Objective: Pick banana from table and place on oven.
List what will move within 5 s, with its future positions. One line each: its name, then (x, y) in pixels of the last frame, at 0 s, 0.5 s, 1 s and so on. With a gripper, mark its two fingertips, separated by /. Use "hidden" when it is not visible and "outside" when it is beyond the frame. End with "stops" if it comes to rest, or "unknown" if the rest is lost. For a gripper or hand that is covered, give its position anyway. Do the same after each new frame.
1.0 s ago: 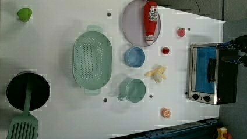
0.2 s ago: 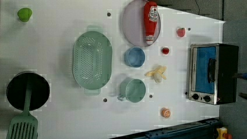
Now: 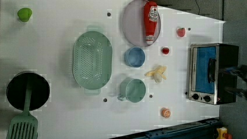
peeled toy banana: (157, 74) (157, 74) (157, 74) (158, 73) (172, 71) (194, 67) (226, 58) (244, 63) (242, 70) (236, 74) (234, 74)
black robot gripper: (218, 71)/(225, 89) (172, 76)/(181, 90) (156, 74)/(165, 86) (153, 73)/(162, 82) (166, 71)/(174, 79) (187, 68)/(195, 77) (220, 58)/(226, 67) (240, 61)/(246, 69) (238, 69)/(243, 77) (232, 73)/(237, 80) (236, 68)/(238, 77)

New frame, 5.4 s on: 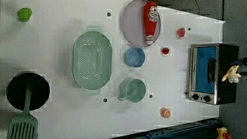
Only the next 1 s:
black robot gripper: (239, 64)/(239, 74) (223, 47)/(226, 62) (227, 60)/(232, 76)

